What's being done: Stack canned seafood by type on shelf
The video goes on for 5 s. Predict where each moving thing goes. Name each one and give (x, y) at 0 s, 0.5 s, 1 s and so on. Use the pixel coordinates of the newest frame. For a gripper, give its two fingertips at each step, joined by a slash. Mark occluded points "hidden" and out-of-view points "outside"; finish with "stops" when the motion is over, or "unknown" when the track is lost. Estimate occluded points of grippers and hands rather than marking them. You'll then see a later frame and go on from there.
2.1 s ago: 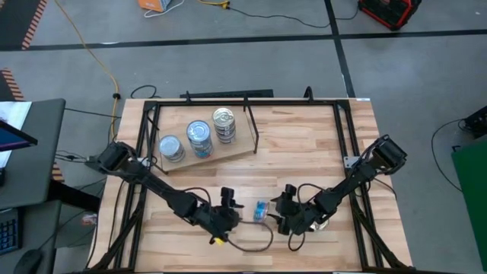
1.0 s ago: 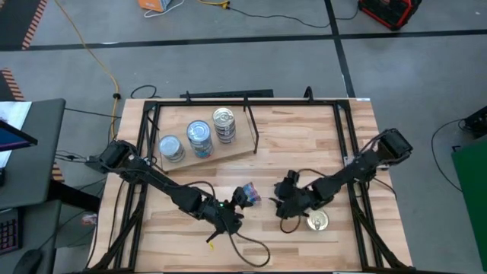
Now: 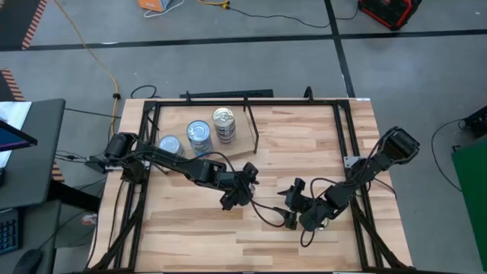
blue and pink tuna can: (246, 190) hidden hidden hidden hidden hidden hidden (240, 156) (236, 141) (228, 116) (223, 106)
robot's left gripper: (258, 185)/(249, 196) (259, 185)/(250, 196) (257, 186)/(248, 199) (256, 187)/(246, 198) (254, 185)/(242, 196) (252, 180)/(238, 193) (249, 179)/(240, 187) (244, 172)/(238, 179) (235, 139)/(232, 148) (226, 106)/(225, 116) (216, 93)/(219, 103)

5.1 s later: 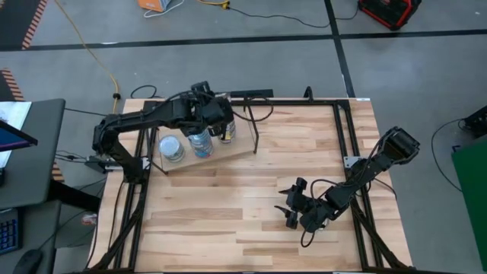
pull-tab tuna can: (317, 220) (317, 220) (317, 220) (317, 220) (317, 220) (317, 220) (317, 220) (317, 220) hidden (281, 218) (260, 217)
robot's left gripper: (215, 95)/(219, 105) (218, 100)/(221, 110) (218, 102)/(221, 112) (218, 103)/(221, 113) (220, 112)/(222, 126) (216, 113)/(219, 128) (228, 133)/(227, 147) (233, 190)/(230, 204) (225, 205)/(224, 220) (233, 204)/(232, 220) (234, 207)/(233, 223)
robot's right gripper: (275, 206)/(279, 192) (275, 206)/(279, 192) (274, 204)/(278, 190) (274, 203)/(278, 189) (274, 203)/(278, 189) (274, 203)/(278, 189) (279, 201)/(282, 187) (308, 210)/(311, 196) (337, 222)/(339, 207) (291, 221)/(290, 207) (260, 223)/(259, 210)

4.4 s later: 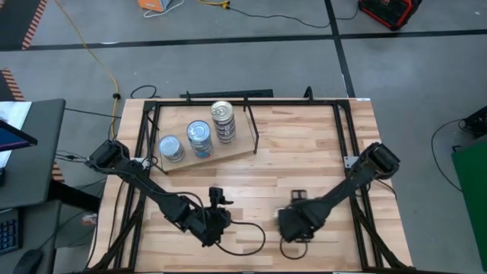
pull-tab tuna can: (285, 218) (264, 217) (252, 218) stops
robot's left gripper: (232, 203)/(232, 219) (234, 209)/(233, 224) (238, 207)/(238, 222) (241, 204)/(241, 220) (241, 204)/(241, 220) (241, 208)/(240, 224) (241, 206)/(240, 222) (241, 206)/(240, 222) (241, 207)/(240, 223) (240, 210)/(239, 226) (240, 212)/(240, 227)
robot's right gripper: (300, 223)/(299, 209) (264, 224)/(263, 212) (260, 215)/(260, 203) (263, 213)/(264, 201) (267, 212)/(268, 201) (265, 213)/(267, 202) (262, 224)/(262, 212) (262, 221)/(261, 217) (261, 224)/(261, 219) (267, 225)/(267, 220) (270, 225)/(270, 221)

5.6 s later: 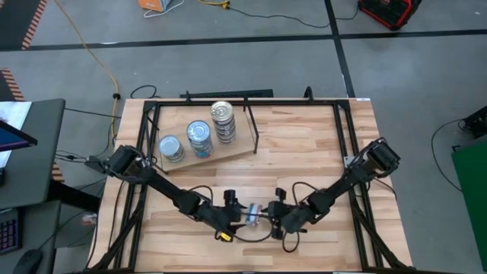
pull-tab tuna can: (253, 215) (248, 215) (241, 210) (240, 209) (241, 212) (241, 211) (240, 211) (240, 213) (240, 216) stops
robot's left gripper: (247, 210)/(246, 225) (240, 208)/(241, 223) (232, 211)/(233, 226) (225, 206)/(224, 221) (228, 203)/(230, 218) (231, 210)/(233, 225) (230, 211)/(232, 227) (229, 206)/(231, 221) (232, 204)/(234, 219) (235, 206)/(236, 221) (234, 207)/(236, 222)
robot's right gripper: (260, 216)/(260, 212) (255, 213)/(256, 209) (250, 208)/(251, 204) (258, 222)/(261, 209) (243, 229)/(250, 212) (241, 226)/(248, 210) (241, 224)/(249, 209) (246, 227)/(254, 211) (254, 208)/(261, 194) (244, 200)/(247, 186) (254, 216)/(260, 201)

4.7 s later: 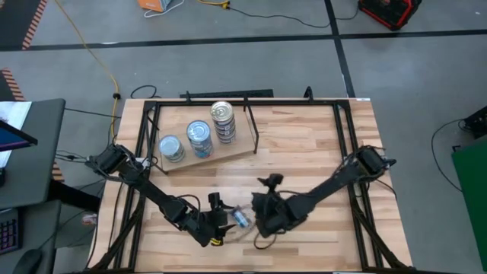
pull-tab tuna can: (240, 218) (242, 219) (241, 219) (243, 220) (246, 221) (248, 211) (250, 188) (237, 151) (229, 119) (223, 108) (219, 104)
robot's left gripper: (234, 209)/(236, 224) (235, 208)/(236, 223) (233, 216)/(233, 232) (232, 221)/(232, 237) (232, 231)/(230, 247) (232, 233)/(228, 249) (230, 220)/(226, 237) (210, 191)/(209, 209) (191, 155)/(195, 171) (184, 134)/(192, 149) (185, 135)/(193, 150)
robot's right gripper: (252, 194)/(257, 179) (251, 232)/(256, 216) (246, 237)/(252, 216) (243, 231)/(250, 211) (246, 230)/(249, 214) (253, 222)/(254, 212) (247, 194)/(248, 184) (233, 160)/(233, 152) (226, 128)/(225, 120) (217, 112)/(216, 102) (218, 112)/(217, 101)

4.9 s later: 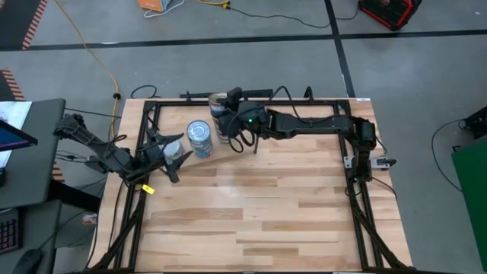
robot's left gripper: (185, 135)/(193, 150) (185, 136)/(193, 151) (186, 139)/(193, 155) (187, 140)/(193, 156) (187, 140)/(193, 156) (187, 141)/(194, 157) (188, 142)/(194, 158) (189, 144)/(194, 160) (185, 152)/(188, 170) (190, 166)/(189, 183) (185, 176)/(180, 193)
robot's right gripper: (218, 111)/(217, 100) (219, 117)/(218, 104) (220, 116)/(219, 103) (222, 120)/(222, 107) (223, 121)/(222, 107) (224, 121)/(223, 107) (225, 120)/(224, 105) (226, 127)/(226, 112) (253, 140)/(255, 125) (276, 159)/(279, 145) (286, 162)/(288, 148)

